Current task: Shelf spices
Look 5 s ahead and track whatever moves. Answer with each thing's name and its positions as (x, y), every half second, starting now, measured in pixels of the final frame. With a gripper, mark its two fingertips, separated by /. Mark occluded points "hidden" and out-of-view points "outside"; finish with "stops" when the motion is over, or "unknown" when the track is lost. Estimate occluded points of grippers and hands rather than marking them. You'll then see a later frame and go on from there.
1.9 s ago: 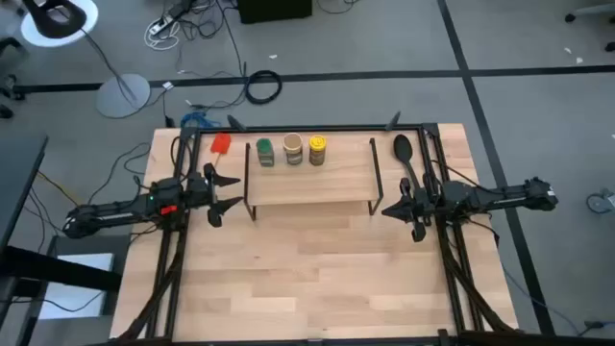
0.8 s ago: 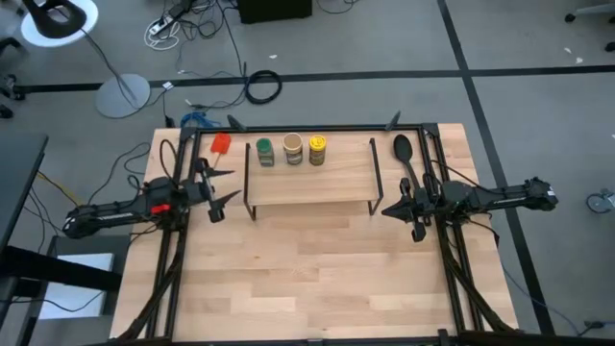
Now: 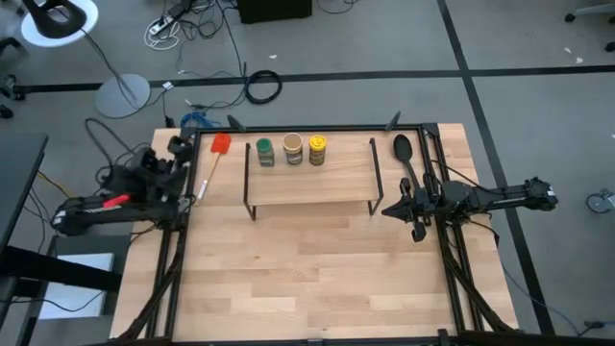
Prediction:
robot's left gripper: (199, 146)/(193, 166) (246, 132)/(245, 155) (244, 112)/(252, 132) (259, 118)/(269, 137) (260, 121)/(269, 141) (254, 125)/(264, 146) (260, 127)/(269, 148) (263, 128)/(271, 149) (263, 130)/(271, 151) (262, 124)/(270, 146) (272, 122)/(279, 142)
robot's right gripper: (381, 212)/(381, 212) (381, 212)/(381, 212) (388, 192)/(388, 192) (431, 151)/(430, 151) (422, 133)/(422, 133) (402, 133)/(402, 133) (393, 139)/(393, 134) (393, 141)/(393, 132) (392, 142)/(393, 133) (391, 143)/(391, 134) (388, 146)/(388, 137)

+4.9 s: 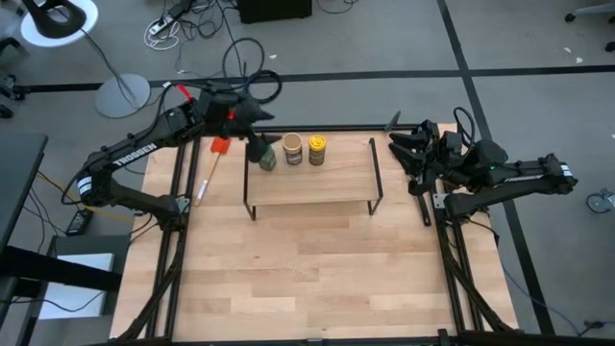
green-lidded spice jar: (266, 157) (266, 157) (266, 157) hidden hidden hidden hidden (277, 216) (276, 232) (276, 244) hidden
robot's left gripper: (274, 118)/(281, 138) (262, 130)/(270, 154) (261, 133)/(271, 156) (264, 140)/(274, 161) (265, 143)/(274, 159) (268, 147)/(273, 157) (273, 151)/(276, 163) (282, 194)/(283, 209) (285, 232)/(286, 246) (281, 234)/(282, 247) (286, 251)/(285, 263)
robot's right gripper: (389, 145)/(390, 135) (383, 150)/(384, 141) (381, 152)/(382, 143) stops

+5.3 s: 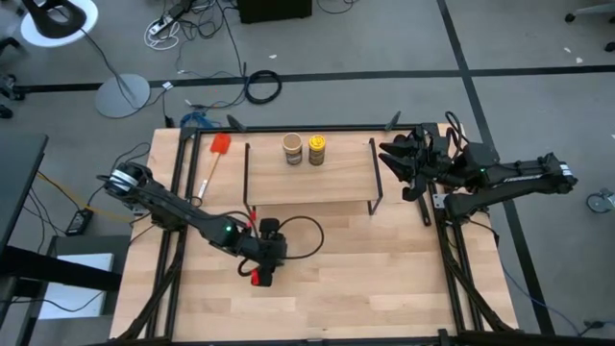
tan-lidded spice jar: (293, 149) (293, 149) (293, 149) (293, 149) (293, 149) (293, 149) (293, 149) (291, 150) (295, 177) (304, 221) hidden
robot's left gripper: (286, 248)/(284, 263) (290, 235)/(288, 260) (284, 168)/(292, 194) (281, 135)/(292, 162) (286, 127)/(295, 151) (293, 131)/(302, 155) (295, 138)/(302, 160) (294, 143)/(299, 157) (292, 149)/(296, 165) (309, 208)/(308, 228) (317, 240)/(317, 259)

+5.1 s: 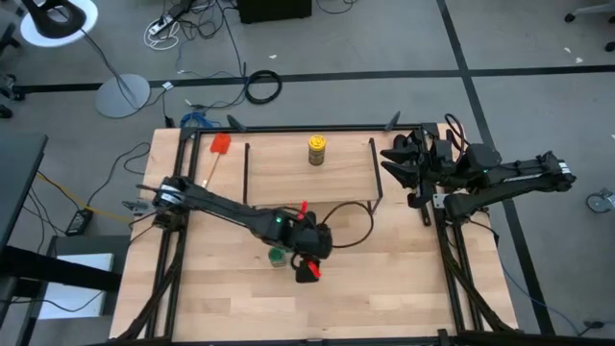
yellow-lidded spice jar: (317, 150) (317, 150) (317, 150) (317, 150) (317, 150) (317, 150) (318, 150) (321, 158) (336, 199) (344, 221) (347, 237)
robot's left gripper: (319, 242)/(320, 260) (321, 242)/(323, 259) (322, 236)/(325, 261) (321, 211)/(326, 241) (306, 139)/(316, 167) (313, 126)/(323, 150) (316, 134)/(326, 156) (321, 143)/(326, 154) (345, 181)/(346, 196) (351, 224)/(351, 240) (351, 227)/(353, 241)

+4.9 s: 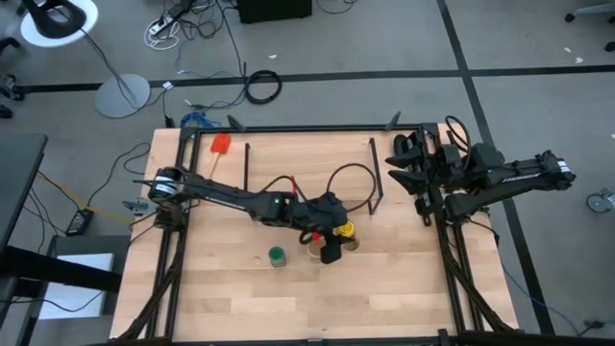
robot's left gripper: (351, 225)/(353, 239) (349, 235)/(351, 248) (349, 233)/(351, 247) (349, 229)/(352, 250) (332, 189)/(337, 215) (279, 179)/(286, 204) (259, 200)/(270, 220) (256, 218)/(267, 236) (259, 237)/(265, 257) (257, 245)/(258, 266) (258, 258)/(255, 280)
robot's right gripper: (390, 171)/(387, 160) (389, 172)/(386, 161) (389, 173)/(386, 161) (389, 173)/(386, 162) (392, 198)/(386, 186) (349, 222)/(346, 210) (337, 227)/(335, 211) (337, 248)/(336, 226) (320, 258)/(320, 237) stops

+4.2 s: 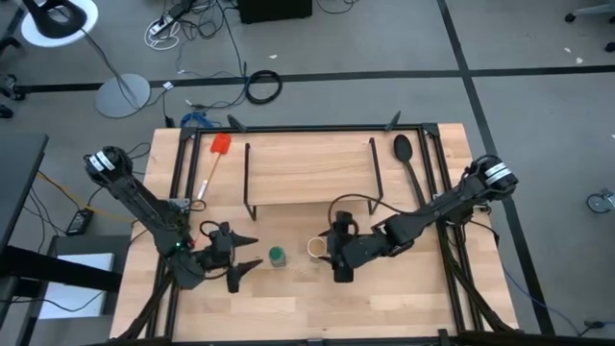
robot's left gripper: (258, 240)/(263, 260) (256, 250)/(256, 272) (260, 257)/(258, 280) stops

